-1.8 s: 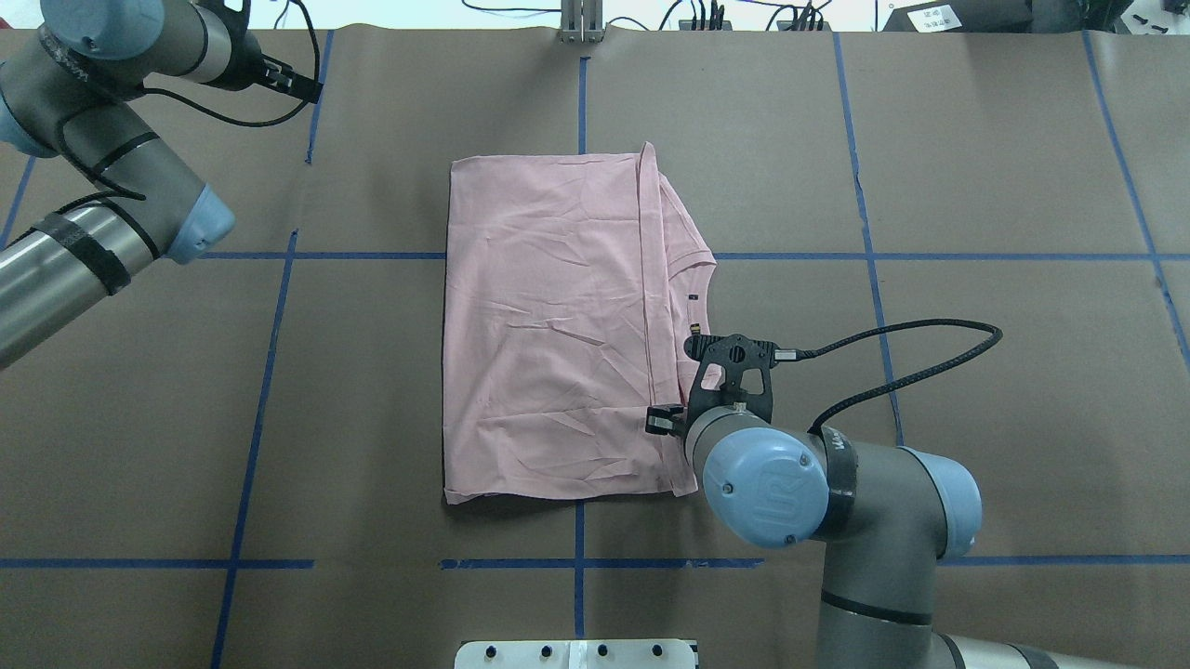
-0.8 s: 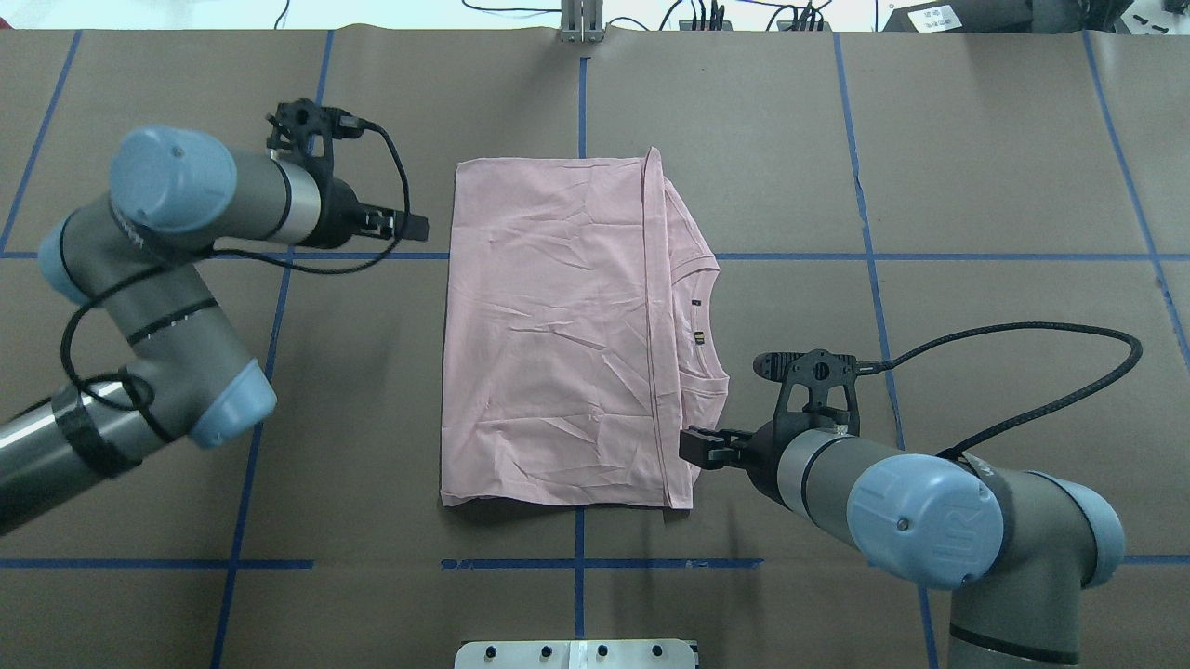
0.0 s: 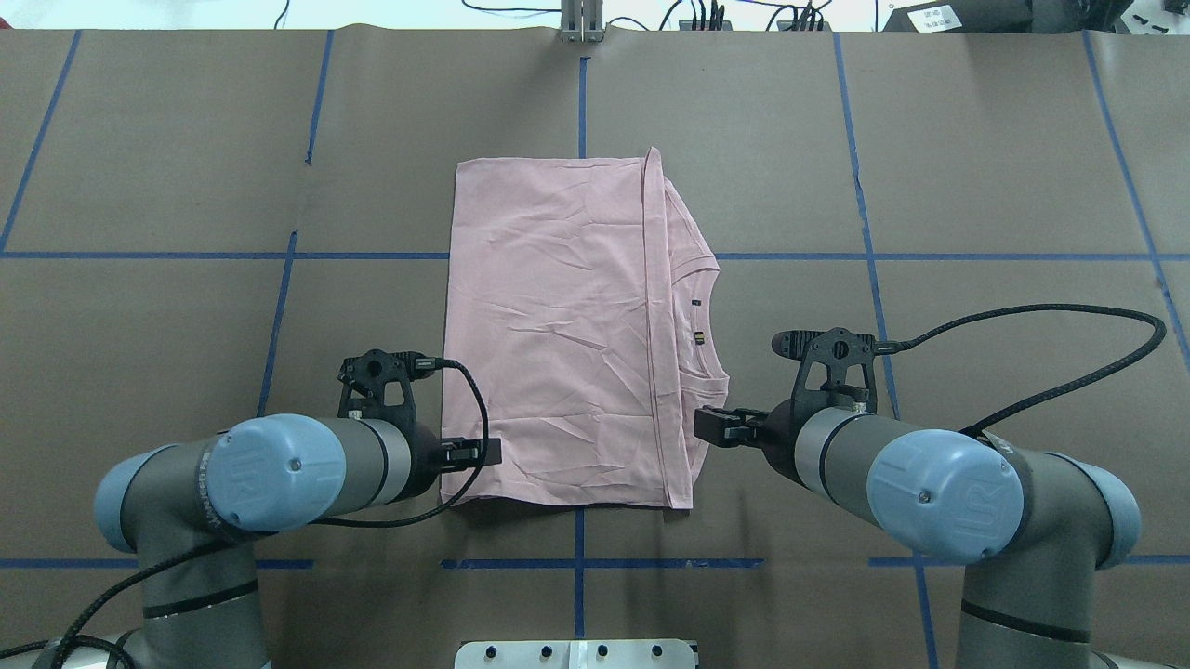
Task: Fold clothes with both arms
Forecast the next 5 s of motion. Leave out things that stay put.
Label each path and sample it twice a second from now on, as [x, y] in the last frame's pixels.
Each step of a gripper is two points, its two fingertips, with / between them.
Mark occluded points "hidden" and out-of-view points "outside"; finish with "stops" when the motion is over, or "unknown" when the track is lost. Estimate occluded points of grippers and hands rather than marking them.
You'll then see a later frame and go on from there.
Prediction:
robot's left gripper: [430, 462]/[493, 458] [432, 483]/[487, 480] [450, 486]/[477, 484] [463, 485]/[464, 485] [453, 481]/[453, 481] stops
robot's right gripper: [708, 415]/[782, 417] [708, 415]/[782, 417] [708, 415]/[782, 417] [708, 415]/[782, 417] [707, 414]/[781, 416] [700, 415]/[772, 419] [666, 417]/[718, 425] [657, 438]/[707, 446] [659, 453]/[701, 459] [660, 461]/[698, 468] [663, 469]/[699, 475]

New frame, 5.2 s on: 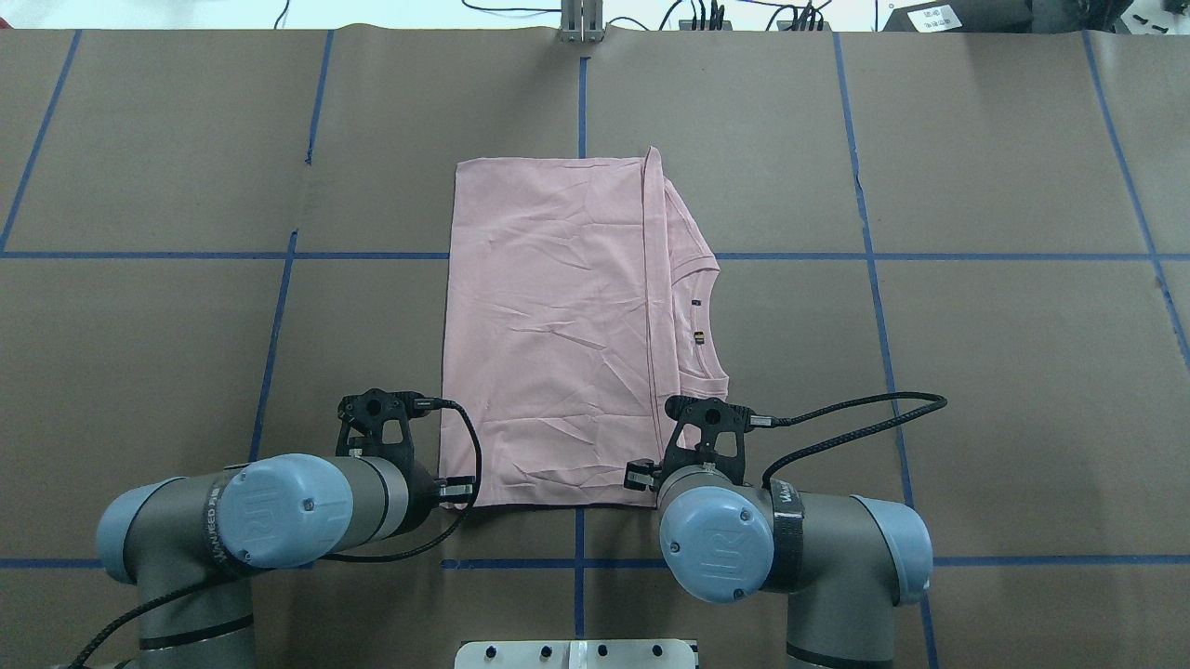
pink shirt: [573, 331] [573, 331] [572, 334] [568, 371] [564, 407] [562, 422] [563, 402] [561, 389] stops
robot's left gripper: [451, 486]/[452, 486] [451, 486]/[452, 486] [452, 486]/[453, 486] [453, 484]/[454, 484] [401, 528]/[401, 528] [406, 476]/[407, 476] [434, 385]/[435, 385] [426, 326]/[427, 326] [395, 252]/[427, 259] [357, 216]/[423, 234] [238, 164]/[309, 194]
robot's right gripper: [666, 469]/[698, 475] [680, 471]/[684, 472] [680, 469]/[682, 469] [693, 468]/[696, 469] [720, 483]/[723, 484] [698, 473]/[701, 473] [674, 387]/[677, 388] [644, 318]/[646, 319] [627, 260]/[662, 263] [637, 207]/[708, 213] [805, 145]/[884, 136]

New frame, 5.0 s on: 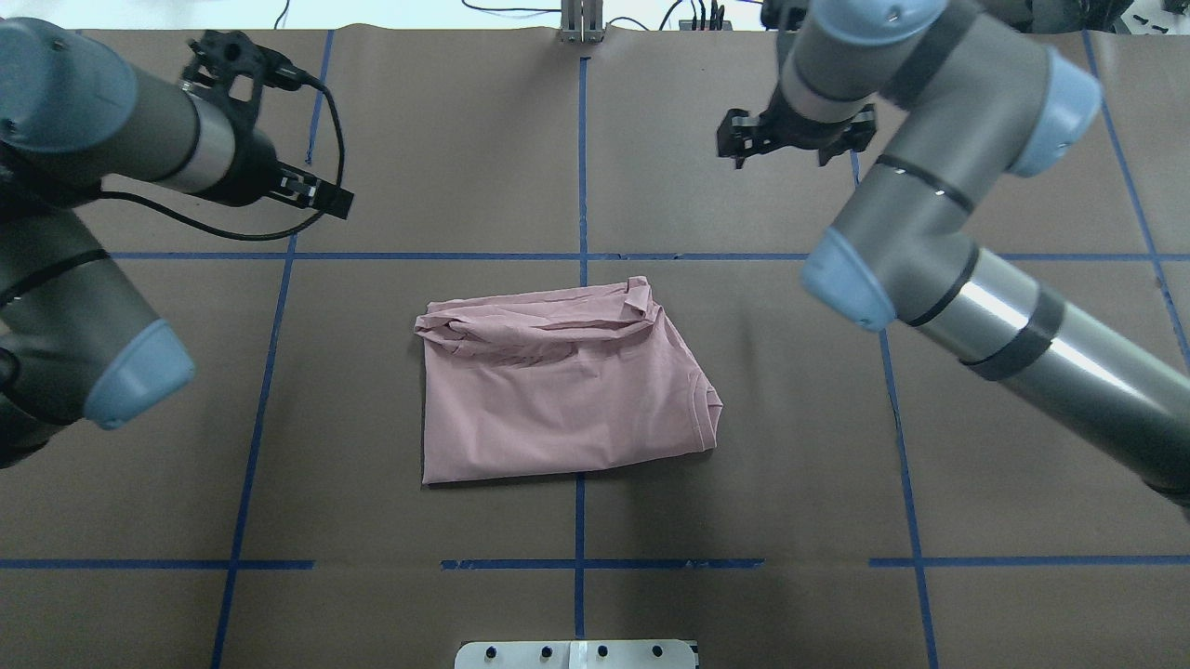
robot's left gripper: [229, 161]/[300, 191] outside outside outside outside outside outside stops
robot's right gripper: [818, 142]/[897, 133] [1106, 141]/outside outside outside outside outside outside outside outside outside outside

